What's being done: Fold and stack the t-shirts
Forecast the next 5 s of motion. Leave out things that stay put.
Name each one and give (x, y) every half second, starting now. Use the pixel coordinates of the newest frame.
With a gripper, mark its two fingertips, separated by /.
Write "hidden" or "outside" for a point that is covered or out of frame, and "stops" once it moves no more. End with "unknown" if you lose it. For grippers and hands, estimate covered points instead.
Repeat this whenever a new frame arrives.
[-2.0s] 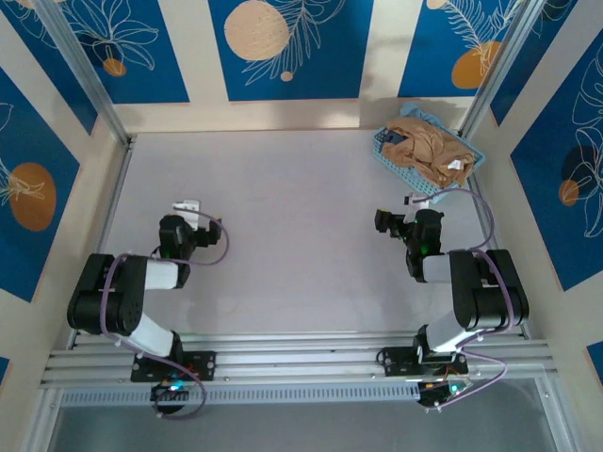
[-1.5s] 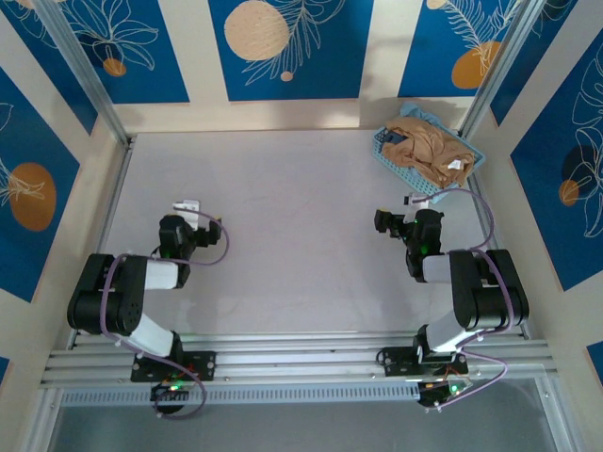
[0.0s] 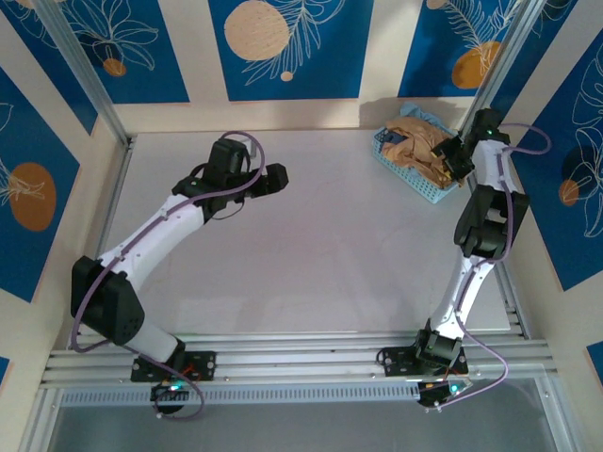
tan t-shirt with bear print: (429, 152) (427, 153) (395, 121) (319, 206) (289, 232) (287, 230) (287, 230) (287, 230) (287, 229) (283, 225) (276, 221)
robot's left gripper: (255, 184)/(283, 177) (249, 188)/(278, 182) (235, 189)/(267, 183) (189, 197)/(225, 186) (217, 240)/(245, 231) (276, 221)/(303, 219) (294, 228)/(316, 231) (298, 227)/(309, 230) (301, 226)/(301, 226) (238, 215)/(238, 215) (176, 210)/(176, 210)
robot's right gripper: (435, 155)/(445, 170) (436, 164)/(436, 165) (402, 58)/(402, 58) (240, 196)/(244, 195) (332, 193)/(344, 199) (363, 221)/(376, 229) (372, 222)/(385, 230) (376, 223)/(389, 231) (376, 222)/(387, 230) (372, 230)/(379, 235) (358, 233)/(365, 238)

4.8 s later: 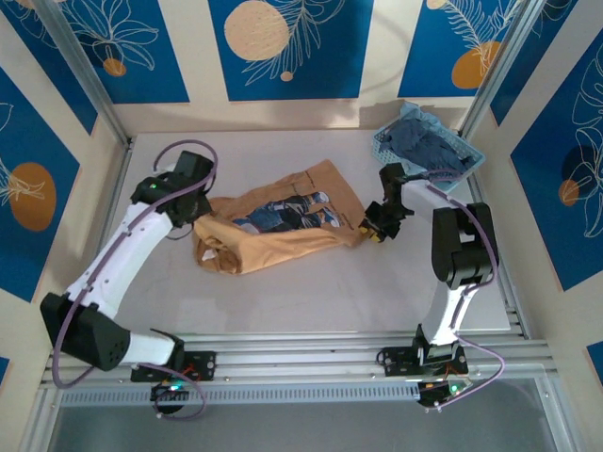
tan t-shirt with bear print: (277, 221) (275, 221) (279, 225) (281, 227) (281, 227) (281, 227) (280, 225) (275, 215) (270, 206) (266, 195) (287, 207)
robot's left gripper: (187, 209)/(187, 209) (174, 213)/(174, 213) (177, 220)/(177, 220) (181, 223)/(181, 223) (181, 224)/(181, 224) (182, 224)/(183, 224) (183, 224)/(183, 224) (183, 225)/(183, 225) (179, 193)/(179, 193) (123, 173)/(124, 173) (151, 100)/(151, 100)
robot's right gripper: (364, 232)/(371, 237) (361, 236)/(363, 237) (371, 232)/(372, 232) (364, 234)/(365, 234) (359, 232)/(371, 237) (354, 232)/(363, 241) (352, 234)/(357, 244) (355, 237)/(355, 237) (369, 181)/(370, 181) (407, 161)/(408, 162) (383, 116)/(384, 117)

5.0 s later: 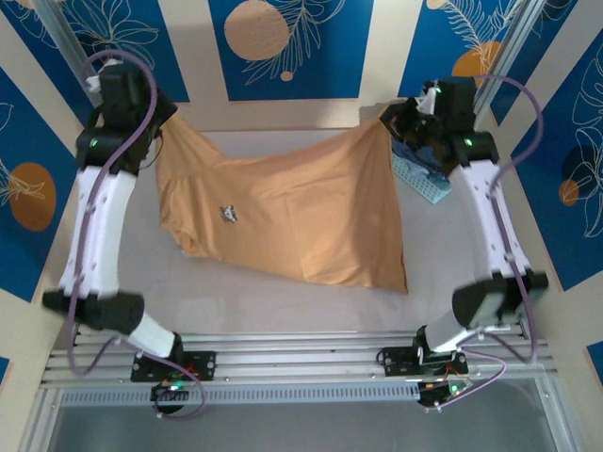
tan t-shirt with bear print: (287, 207) (264, 99) (266, 151) (268, 202) (275, 216) (279, 219) (283, 221) (287, 223) (288, 217) (284, 199) (284, 199)
robot's left gripper: (152, 100)/(152, 100) (117, 6)/(117, 6) (177, 175)/(177, 175) (212, 286)/(212, 286) (219, 294)/(220, 294) (205, 309)/(205, 309) (222, 313)/(235, 302) (211, 280)/(217, 273) (207, 236)/(212, 232) (199, 217)/(213, 210) (231, 262)/(246, 257)
robot's right gripper: (382, 115)/(383, 116) (399, 28)/(399, 28) (372, 149)/(372, 150) (372, 234)/(373, 234) (391, 251)/(391, 251) (399, 256)/(399, 257) (406, 261)/(407, 262) (381, 238)/(388, 243) (363, 230)/(367, 233) (354, 205)/(364, 210) (340, 214)/(352, 221)

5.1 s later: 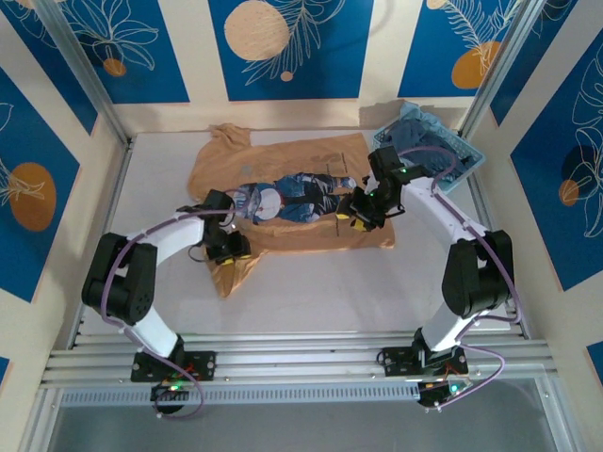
tan t-shirt with bear print: (284, 199) (284, 201) (284, 203) (284, 203) (283, 204) (279, 207) (276, 210) (275, 212) (273, 214) (274, 213) (277, 211)
robot's left gripper: (235, 260)/(247, 256) (257, 266)/(257, 266) (272, 264)/(276, 264) (246, 280)/(262, 276) (235, 305)/(248, 297) (220, 305)/(220, 305) (215, 308)/(215, 308) (211, 309)/(212, 309) (210, 308)/(210, 308) (201, 298)/(201, 297) (210, 242)/(210, 242)
robot's right gripper: (340, 216)/(352, 224) (343, 219)/(353, 227) (343, 226)/(354, 233) (349, 235)/(360, 242) (382, 239)/(392, 249) (393, 251)/(402, 262) (385, 252)/(391, 261) (383, 255)/(387, 261) (384, 259)/(385, 260) (387, 266)/(387, 267) (385, 251)/(385, 251)

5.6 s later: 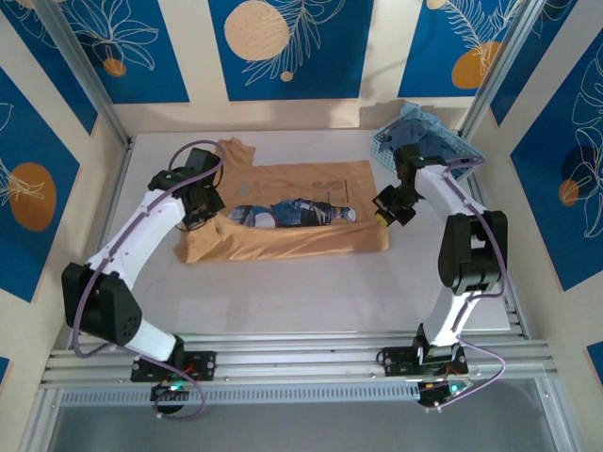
robot's left gripper: (205, 212)/(205, 212) (204, 203)/(204, 203) (197, 196)/(213, 190) (184, 250)/(196, 244) (188, 260)/(194, 256) (174, 276)/(184, 268) (222, 246)/(232, 230) (235, 229)/(235, 228) (234, 222)/(240, 215) (227, 238)/(235, 228) (232, 228)/(232, 227)
robot's right gripper: (381, 221)/(382, 221) (378, 216)/(379, 217) (374, 206)/(382, 214) (380, 230)/(388, 237) (373, 245)/(376, 247) (374, 257)/(383, 263) (349, 228)/(360, 236) stops

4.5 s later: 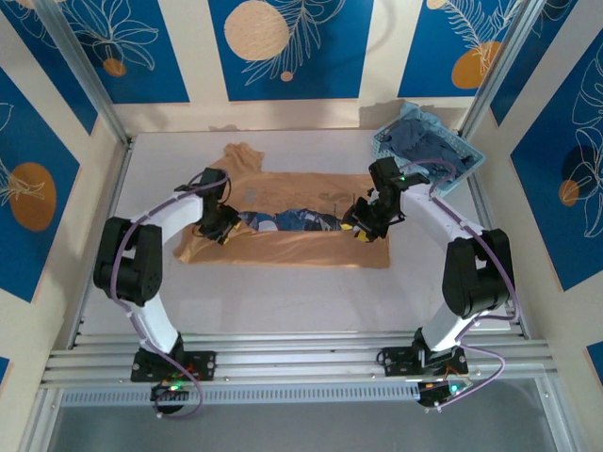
robot's left gripper: (227, 238)/(235, 228) (232, 228)/(232, 228) (250, 203)/(250, 203) (260, 209)/(262, 209) (236, 204)/(253, 201) (215, 216)/(228, 205) (223, 211)/(233, 199) (229, 197)/(237, 187) (240, 190)/(247, 179) (251, 186)/(258, 173) (214, 201)/(224, 191)

